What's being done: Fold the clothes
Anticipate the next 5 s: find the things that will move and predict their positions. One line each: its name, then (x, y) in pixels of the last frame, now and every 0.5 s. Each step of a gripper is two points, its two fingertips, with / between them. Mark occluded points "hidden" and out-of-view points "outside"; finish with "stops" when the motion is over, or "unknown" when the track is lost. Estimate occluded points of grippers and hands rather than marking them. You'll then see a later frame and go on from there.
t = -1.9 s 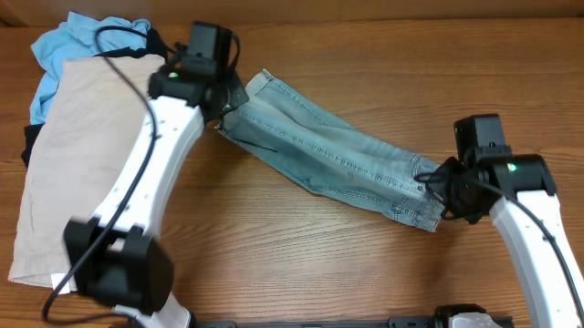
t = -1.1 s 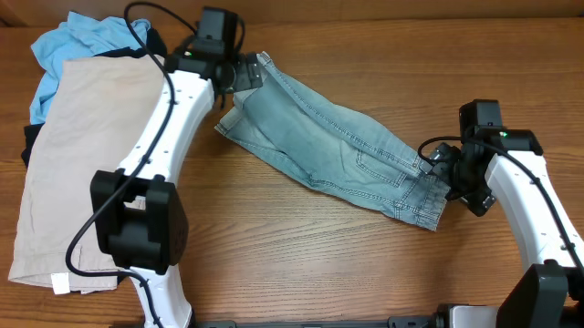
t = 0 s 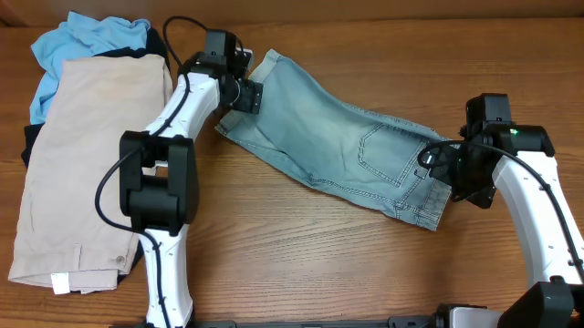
light blue denim shorts: (330, 147) (328, 145) (319, 147) (318, 159) (318, 159) (318, 159) (337, 161) (357, 163) (366, 161) (378, 156) (360, 154)
robot's left gripper: (228, 93)/(258, 98) (239, 97)/(244, 98) (222, 107)/(222, 107) (197, 165)/(228, 171) (195, 155)/(228, 161) (192, 109)/(231, 113) (195, 119)/(214, 116) (222, 111)/(222, 111) (267, 139)/(267, 139) (269, 150)/(269, 150) (265, 152)/(265, 152)
robot's right gripper: (420, 173)/(462, 194) (420, 169)/(462, 191) (420, 169)/(462, 191) (416, 170)/(458, 190) (414, 168)/(450, 187) (407, 162)/(433, 176) (414, 173)/(415, 174) (460, 174)/(460, 175) (471, 169)/(472, 170) (486, 160)/(487, 161) (445, 140)/(447, 141)

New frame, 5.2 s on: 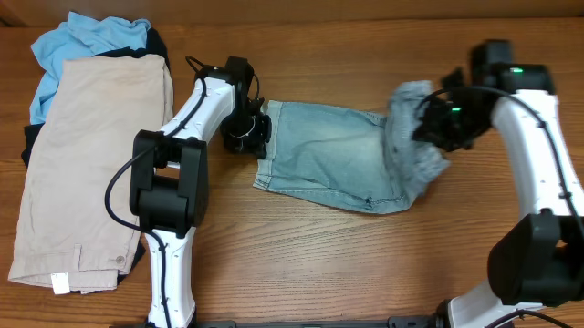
light blue denim shorts: (351, 153) (332, 151) (328, 153) (323, 155) (320, 156) (330, 154) (358, 148) (386, 141) (400, 138) (402, 136) (427, 109)
robot's left gripper: (266, 152)/(266, 152) (270, 151)/(271, 151) (251, 156)/(267, 154) (190, 99)/(224, 89) (196, 93)/(231, 84) (195, 92)/(230, 83) (194, 88)/(230, 80) stops
robot's right gripper: (411, 138)/(413, 139) (344, 124)/(345, 124) (308, 135)/(322, 138) (319, 134)/(352, 145) (332, 156)/(343, 159) (346, 195)/(362, 199) (431, 141)/(444, 154) (446, 121)/(460, 143) (411, 171)/(436, 191) (388, 185)/(408, 204) (414, 164)/(415, 166)

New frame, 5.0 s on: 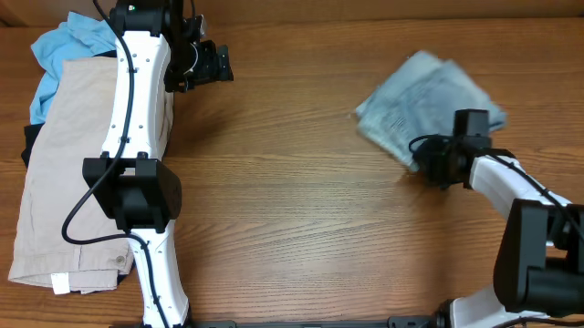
light blue denim shorts: (429, 108) (465, 78) (463, 61) (462, 55) stops
robot's right gripper: (419, 158)/(421, 160) (432, 113)/(433, 115) (430, 88)/(432, 90) (418, 70)/(441, 95) (457, 55)/(495, 78) (482, 141)/(534, 155) (468, 187)/(518, 207) (472, 164)/(522, 175) (420, 180)/(464, 181) (419, 185)/(462, 185) (419, 185)/(462, 185)

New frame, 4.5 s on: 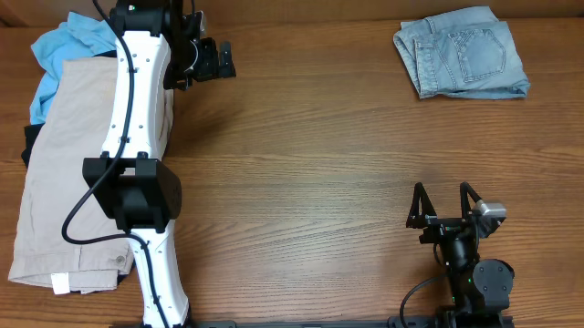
robot's left gripper: (193, 82)/(234, 72) (193, 82)/(234, 72) (195, 82)/(236, 73) (190, 85)/(242, 84) (138, 120)/(198, 129) (140, 175)/(196, 181) (154, 191)/(203, 193) stops

